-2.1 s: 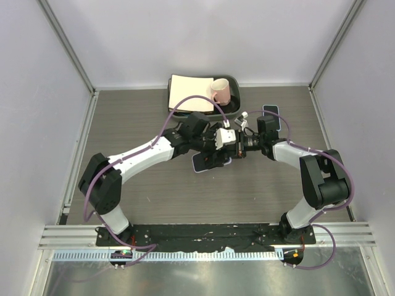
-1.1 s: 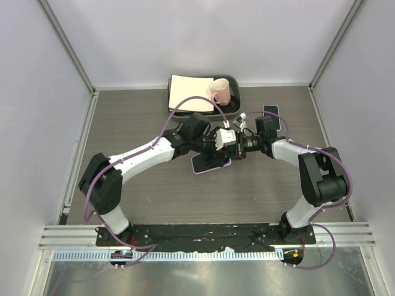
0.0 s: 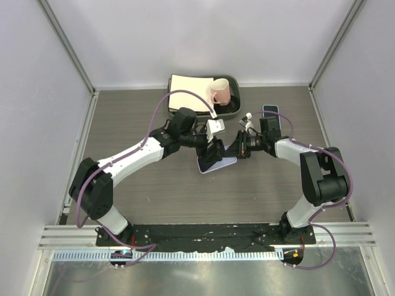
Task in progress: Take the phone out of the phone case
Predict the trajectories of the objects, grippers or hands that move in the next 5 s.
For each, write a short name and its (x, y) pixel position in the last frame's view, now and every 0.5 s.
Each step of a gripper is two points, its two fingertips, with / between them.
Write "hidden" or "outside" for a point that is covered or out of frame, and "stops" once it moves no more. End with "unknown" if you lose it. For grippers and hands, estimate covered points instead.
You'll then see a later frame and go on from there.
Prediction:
black phone: (216, 158) (217, 168) (217, 172) (217, 172) (217, 172) (216, 171) (216, 170) (217, 163) (202, 146) (166, 143) (152, 148)
lavender phone case: (217, 161) (217, 168) (218, 172) (217, 172) (217, 172) (217, 172) (217, 172) (218, 171) (225, 162) (228, 156) (230, 154)
robot's left gripper: (218, 144)/(222, 159) (221, 155)/(225, 169) (223, 158)/(228, 171) (223, 158)/(228, 171) (218, 160)/(224, 177) (214, 163)/(219, 179) (215, 165)/(219, 178) (216, 159)/(222, 172) (202, 144)/(211, 154) (159, 135)/(173, 142) (145, 150)/(159, 153)
robot's right gripper: (223, 155)/(224, 156) (223, 163)/(223, 164) (223, 165)/(224, 165) (222, 166)/(223, 166) (222, 166)/(222, 167) (222, 166)/(223, 167) (222, 167)/(223, 167) (224, 166)/(225, 166) (231, 159)/(232, 159) (235, 152)/(236, 153) (236, 151)/(237, 152)

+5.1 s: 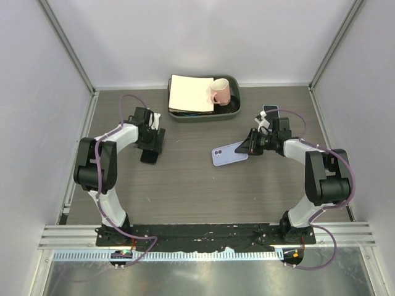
lavender phone case: (230, 154) (231, 152) (232, 152) (234, 149) (237, 147) (247, 149) (242, 155) (234, 162) (226, 168) (228, 162) (232, 146)
robot's left gripper: (146, 149)/(160, 151) (146, 148)/(160, 149) (146, 148)/(160, 149) (145, 148)/(160, 149) (144, 148)/(163, 148) (145, 135)/(163, 138) (200, 143)/(207, 156) (215, 157)/(219, 168) (220, 166)/(220, 167) (220, 161)/(221, 162) (226, 145)/(228, 145)
robot's right gripper: (237, 151)/(238, 151) (237, 149)/(238, 150) (238, 149)/(239, 150) (240, 146)/(242, 146) (242, 145)/(244, 145) (252, 138)/(253, 137) (234, 160)/(234, 158) (229, 161)/(228, 160) (228, 162)/(228, 160) (243, 147)/(249, 140) (255, 142)/(268, 134)

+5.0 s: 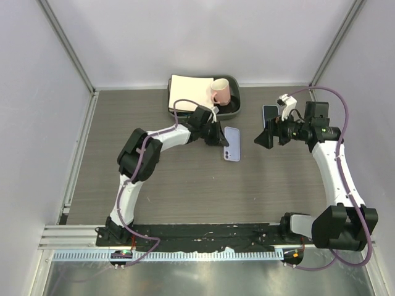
phone in light blue case: (272, 118) (272, 118) (272, 118) (272, 118) (271, 118) (271, 118) (271, 118) (271, 118) (270, 120) (267, 131) (259, 135)
robot's left gripper: (227, 145)/(228, 145) (227, 146)/(232, 143) (223, 146)/(237, 140) (215, 149)/(230, 146) (199, 130)/(214, 131) (177, 129)/(192, 133) (171, 132)/(187, 137) (170, 134)/(187, 139) (169, 132)/(186, 137) (172, 130)/(187, 135) (182, 132)/(194, 134)
robot's right gripper: (256, 140)/(270, 133) (262, 124)/(279, 122) (263, 123)/(281, 121) (267, 120)/(286, 121) (270, 119)/(289, 121) (269, 115)/(287, 117) (261, 118)/(279, 120) (262, 120)/(279, 121) (263, 120)/(278, 120) (260, 136)/(275, 132) (256, 140)/(269, 131)

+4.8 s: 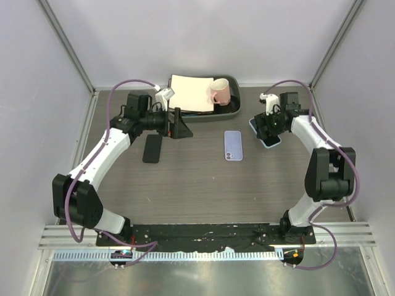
phone in light blue case: (265, 132) (247, 140) (225, 147) (216, 147) (207, 147) stops
robot's left gripper: (179, 130)/(192, 134) (187, 135)/(196, 135) (195, 142)/(203, 142) (199, 147)/(205, 145) (201, 148)/(206, 145) (202, 147)/(205, 146) (203, 148)/(204, 147) stops
robot's right gripper: (259, 137)/(273, 131) (243, 148)/(254, 134) (223, 157)/(229, 138) (211, 157)/(216, 138) (207, 155)/(212, 135) stops

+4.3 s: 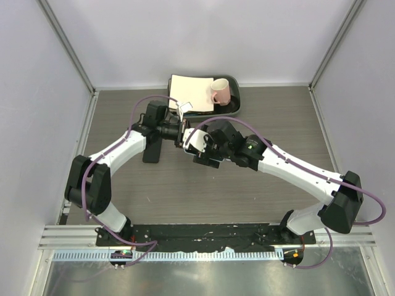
phone in light blue case: (206, 148) (206, 148) (206, 148) (205, 146) (203, 134) (202, 126) stops
robot's left gripper: (202, 149)/(203, 149) (200, 150)/(204, 149) (202, 149)/(203, 149) (201, 149)/(202, 149) (198, 138)/(198, 139) (199, 130)/(199, 131) stops
robot's right gripper: (207, 157)/(212, 137) (208, 156)/(213, 136) (208, 156)/(213, 137) (208, 155)/(213, 135) (228, 133)/(241, 112) (222, 116)/(229, 107) (220, 110)/(223, 105) (221, 107)/(222, 104) (221, 107)/(221, 105) (219, 111)/(218, 109) (218, 111)/(218, 110)

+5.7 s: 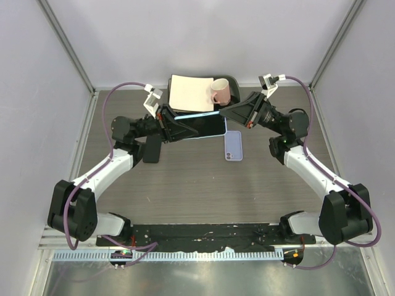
robot's right gripper: (220, 111)/(219, 111) (221, 113)/(219, 113) (221, 113)/(220, 113) (221, 111)/(220, 111) (219, 107)/(219, 106) (219, 107)/(219, 106) (217, 107)/(218, 106) (218, 107)/(218, 105) (220, 105)/(221, 103) (236, 104)/(239, 99) (241, 134)/(243, 126)

